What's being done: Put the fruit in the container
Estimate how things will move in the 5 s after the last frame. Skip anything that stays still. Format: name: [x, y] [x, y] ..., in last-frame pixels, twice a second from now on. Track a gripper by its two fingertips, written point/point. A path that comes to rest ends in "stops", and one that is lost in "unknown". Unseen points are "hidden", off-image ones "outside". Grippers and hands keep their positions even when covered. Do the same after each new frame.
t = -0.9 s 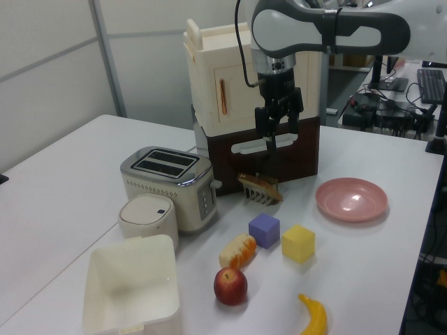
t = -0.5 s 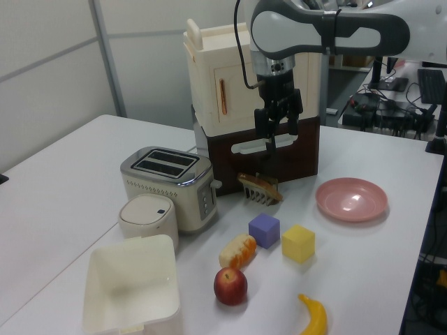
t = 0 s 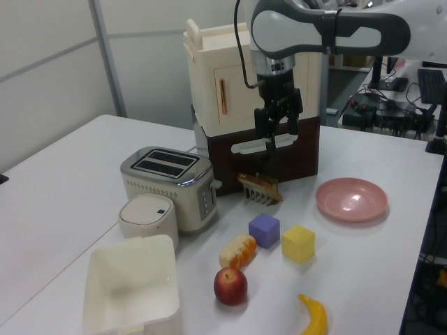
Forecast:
red apple: [230, 286] [230, 286] [230, 286] [230, 286] [230, 286] [230, 286] [230, 286] [230, 286] [230, 288] [230, 284] [224, 255]
gripper: [294, 135]/[273, 151] [292, 137]/[271, 152] [293, 136]/[272, 151] [294, 132]/[273, 148] [294, 132]/[273, 147] [294, 133]/[273, 148] [267, 166]/[250, 186] [238, 222]/[226, 248] [233, 266]/[227, 294] [236, 269]/[231, 293] [231, 238]/[226, 260]

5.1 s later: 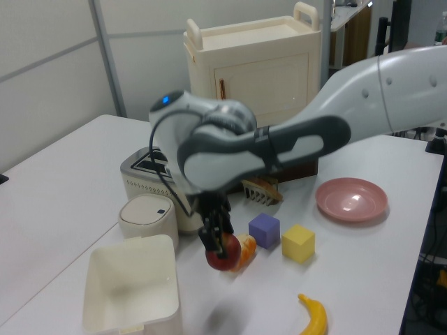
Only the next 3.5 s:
red apple: [223, 252] [209, 232] [210, 230] [208, 230] [167, 248] [151, 294] [125, 306] [119, 308]
gripper: [229, 235]/[224, 256] [217, 215]/[209, 235] [218, 213]/[209, 233] [218, 213]/[209, 233] [180, 227]/[163, 247] [164, 247]/[140, 271] [164, 241]/[137, 267] [223, 190]/[198, 213]

